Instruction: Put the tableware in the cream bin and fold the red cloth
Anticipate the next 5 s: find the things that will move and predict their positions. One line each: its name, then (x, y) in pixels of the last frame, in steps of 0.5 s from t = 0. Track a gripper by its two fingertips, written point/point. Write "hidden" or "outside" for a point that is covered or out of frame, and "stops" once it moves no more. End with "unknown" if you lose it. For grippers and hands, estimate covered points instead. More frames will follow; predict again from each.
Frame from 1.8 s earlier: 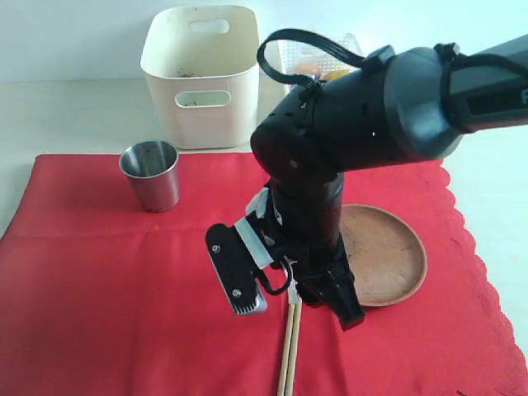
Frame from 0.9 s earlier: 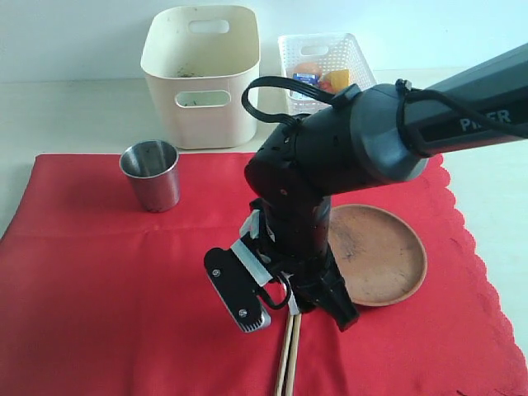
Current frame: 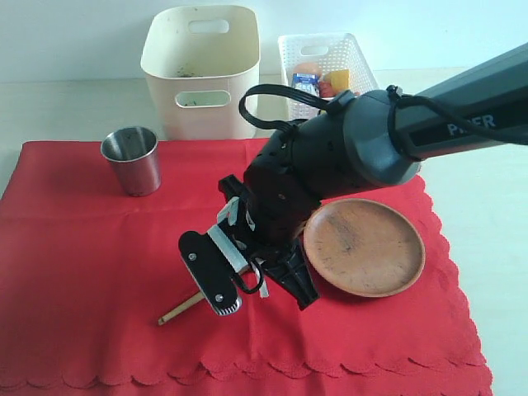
wooden chopstick: (234, 270) (228, 271) (228, 271) (224, 266) (218, 258) (218, 254) (229, 269) (226, 218) (229, 207) (240, 264) (239, 264)
brown wooden plate: (364, 247) (361, 251) (361, 252) (361, 252) (361, 252) (361, 252) (374, 257) (386, 255) stops
robot's right gripper: (257, 267)/(254, 262) (251, 276)/(235, 241) (236, 280)/(229, 260) (227, 301)/(221, 274) (224, 306)/(215, 270) (215, 305)/(208, 250) (227, 299)/(222, 268) (222, 252)/(221, 246) (187, 189)/(186, 183) (220, 274)/(218, 268) (223, 292)/(212, 265)

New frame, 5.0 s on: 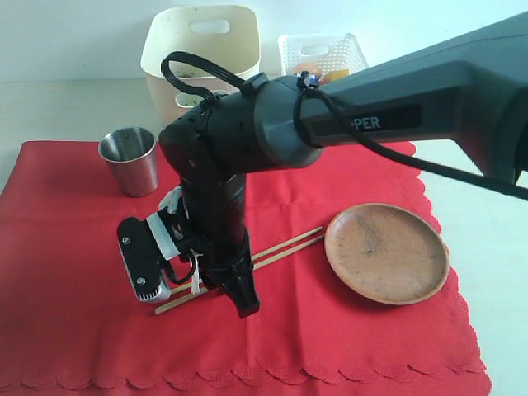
wooden chopstick: (239, 264) (239, 271) (194, 211) hidden hidden hidden hidden hidden (172, 81) stops
wooden chopstick: (240, 274) (240, 275) (195, 215) hidden hidden hidden hidden hidden (173, 82) stops
robot's right gripper: (223, 292)/(212, 265) (222, 287)/(220, 282) (185, 235)/(183, 229) (73, 21)/(73, 13) outside outside outside outside (272, 51)/(310, 12) (412, 208)/(447, 191) (405, 228)/(436, 218)

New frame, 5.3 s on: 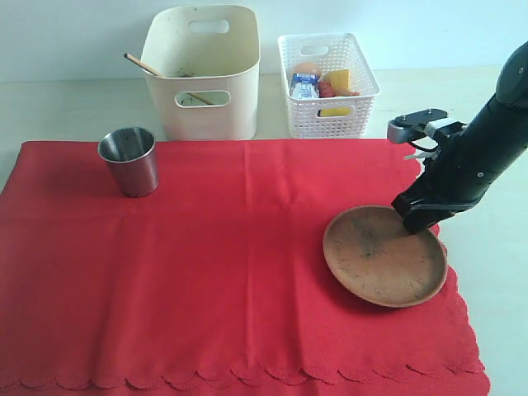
wooden chopstick: (172, 81) (172, 81) (172, 81) (172, 81) (172, 81) (172, 81) (161, 74) (151, 68) (151, 69) hidden hidden
wooden chopstick: (173, 82) (173, 82) (173, 82) (173, 82) (173, 82) (173, 82) (187, 90) (202, 99) (202, 100) hidden hidden
brown wooden plate: (385, 256) (380, 236) (343, 153) (276, 37) (231, 12) (205, 28) (207, 57) (210, 84) (210, 84) hidden hidden
robot's right gripper: (409, 233)/(419, 229) (422, 206)/(425, 204) (376, 124)/(379, 123) (323, 1)/(326, 3) outside/(276, 2) (252, 18)/(254, 20) (241, 16)/(258, 25) (273, 13)/(291, 14) (305, 27)/(305, 27) (217, 90)/(217, 89) (105, 138)/(134, 109)

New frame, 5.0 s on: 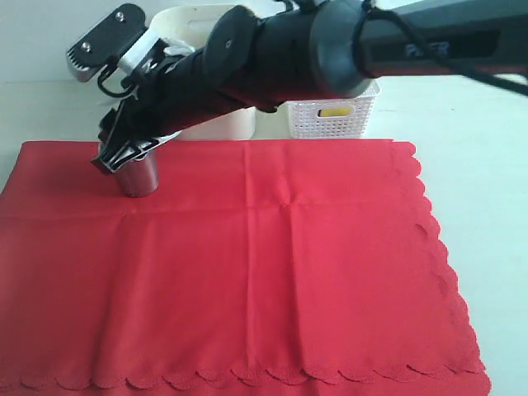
wooden chopstick: hidden hidden (151, 69) (151, 69) (151, 69) (151, 69) (154, 66) (170, 48) stops
steel cup: (130, 161) (132, 161) (134, 162) (118, 135) (137, 59) (176, 12) (188, 57) (186, 85) stops
robot's right gripper: (105, 138)/(134, 109) (103, 185)/(124, 155) (112, 165)/(115, 160) (85, 131)/(89, 126) (114, 22)/(119, 19) outside outside (133, 19)/(172, 2) outside (470, 53)/(471, 53) (416, 149)/(417, 149)

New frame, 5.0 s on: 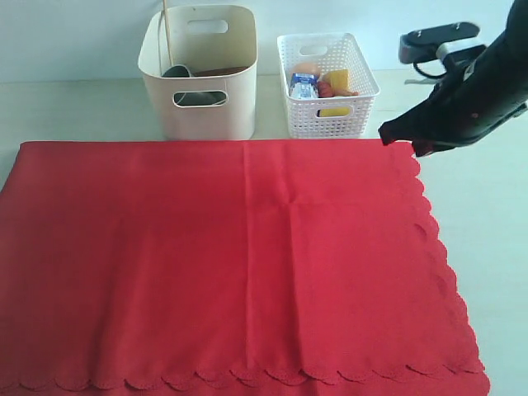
red scalloped cloth: (231, 268) (231, 268) (231, 268) (231, 268) (227, 268) (227, 267) (226, 264) (242, 264) (266, 263) (299, 261) (306, 261)
robot's left gripper: outside outside outside/(44, 203) outside/(59, 223) (32, 222)/(35, 222) (30, 223)/(34, 223) (67, 175)/(71, 176) (208, 149)/(212, 151) (276, 179)/(279, 182) (343, 191)/(347, 194) (346, 186)/(350, 189)
robot's right gripper: (416, 149)/(417, 149) (372, 174)/(372, 174) (363, 173)/(363, 173) (334, 208)/(335, 207) (349, 228)/(349, 228) (349, 227)/(349, 226) (349, 226)/(349, 226) (349, 226)/(349, 226) (349, 226)/(349, 226) (349, 224)/(349, 224) (369, 171)/(370, 171)

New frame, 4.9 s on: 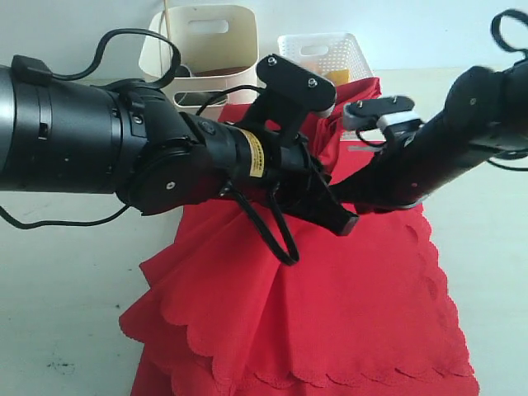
red scalloped cloth: (302, 261) (322, 263) (331, 271) (335, 273) (339, 273) (340, 273) (340, 273) (341, 273) (347, 274) (350, 274) (353, 274)
robot's left gripper: (346, 185)/(350, 188) (397, 182)/(401, 185) (413, 164)/(449, 181) (345, 142)/(396, 168) (281, 178)/(282, 179) (285, 238)/(286, 239) (285, 238)/(286, 240) (276, 242)/(278, 243) (267, 228)/(269, 229) (194, 212)/(195, 213) (136, 227)/(137, 228)
robot's right gripper: (356, 212)/(356, 212) outside outside outside (418, 82)/(419, 82) (316, 187)/(316, 187) (314, 258)/(314, 258) (393, 291)/(393, 291) (340, 217)/(341, 217) (316, 233)/(316, 233) (359, 235)/(359, 235)

